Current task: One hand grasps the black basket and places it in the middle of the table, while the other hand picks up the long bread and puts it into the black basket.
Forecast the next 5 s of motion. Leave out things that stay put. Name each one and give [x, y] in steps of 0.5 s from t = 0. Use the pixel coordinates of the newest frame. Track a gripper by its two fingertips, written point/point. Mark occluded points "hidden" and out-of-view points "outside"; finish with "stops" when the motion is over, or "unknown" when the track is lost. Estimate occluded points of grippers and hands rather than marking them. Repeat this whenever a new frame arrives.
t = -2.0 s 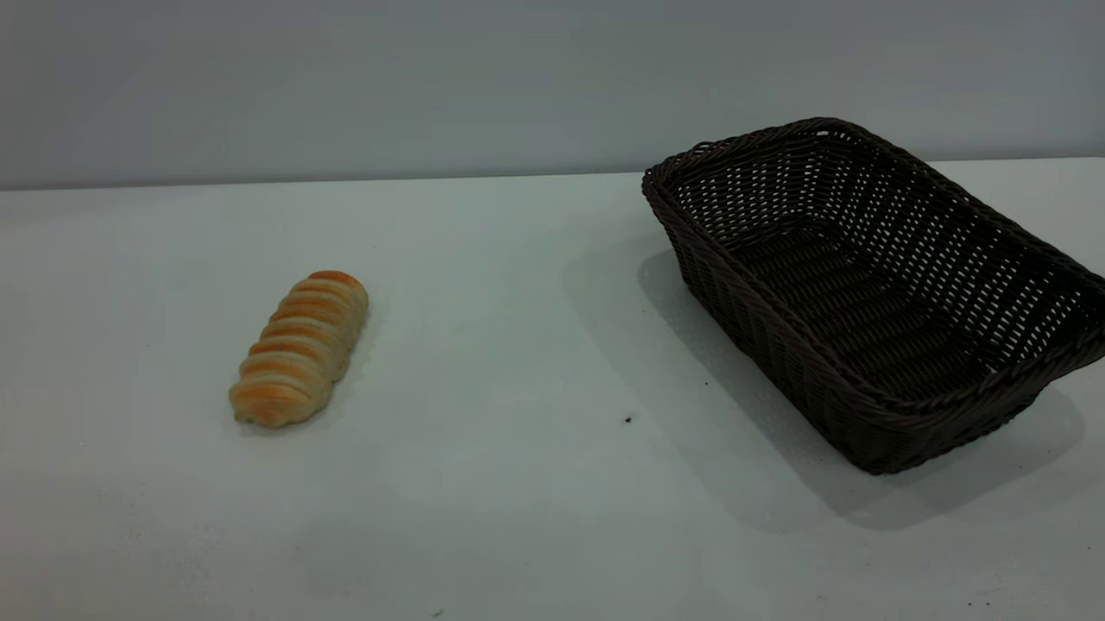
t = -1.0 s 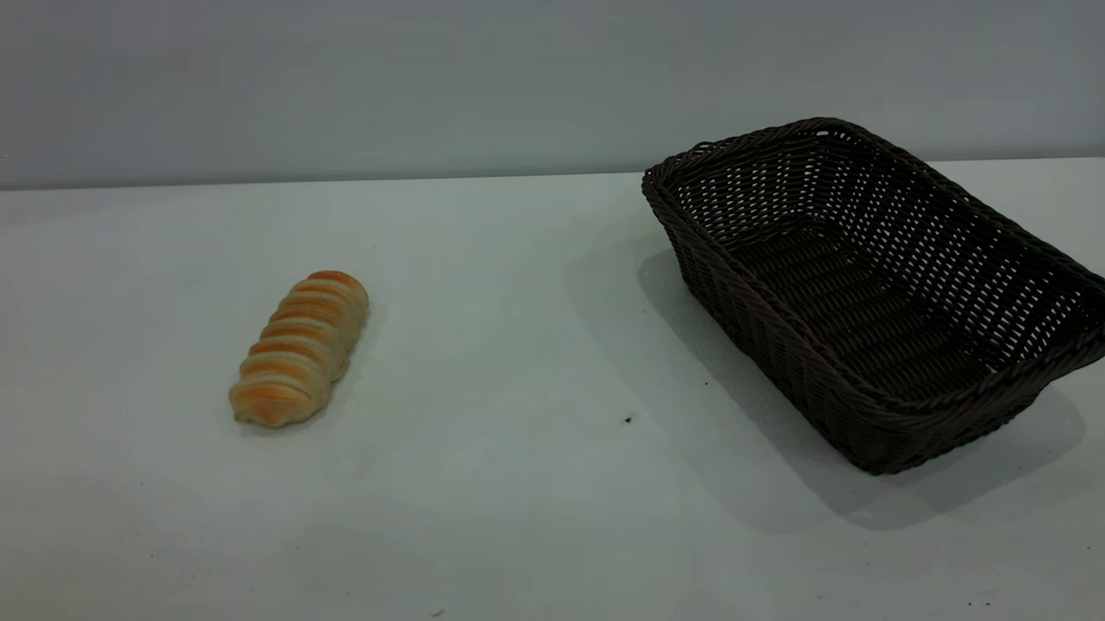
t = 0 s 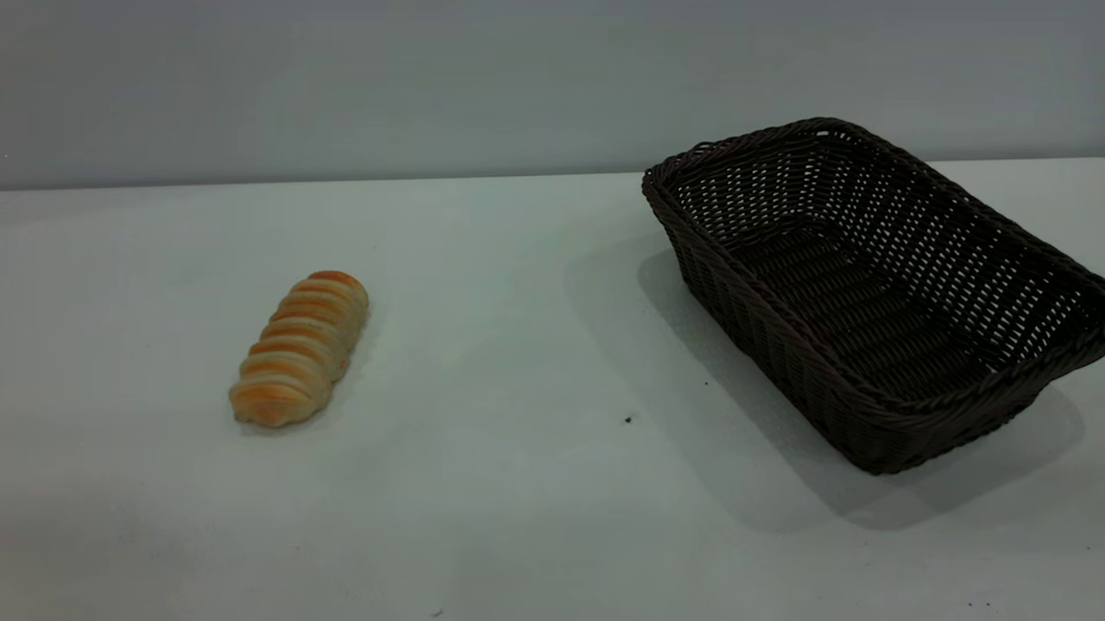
black wicker basket: [875, 295] [875, 295] [874, 295] [872, 295] [865, 296] [850, 297] [646, 309] [622, 312] stops
robot's left gripper: outside outside outside outside outside outside outside outside outside [109, 303]/[190, 302] [247, 356]/[312, 359]
robot's right gripper: outside outside [944, 356]/[1030, 423] [937, 381]/[1005, 452] [965, 392]/[1020, 453] [956, 416]/[966, 427] [833, 338]/[844, 343] [789, 328]/[799, 331] [787, 293]/[837, 302] [947, 20]/[1009, 25] [1063, 14]/outside

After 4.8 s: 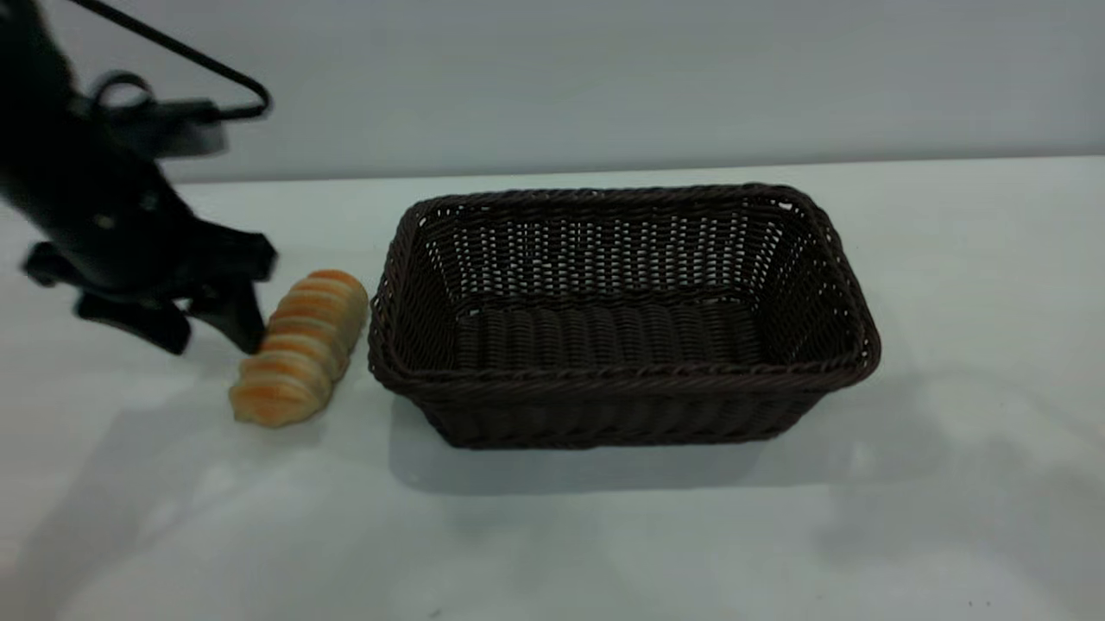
long ridged bread: [300, 348] [286, 315] [275, 265] [356, 131] [557, 287] [544, 338] stops
robot's left gripper: [183, 338]/[254, 338] [270, 377]/[321, 379] [240, 263]/[251, 265] [383, 139]/[394, 142] [517, 293]/[549, 307] [461, 142]/[534, 170] outside outside outside outside outside

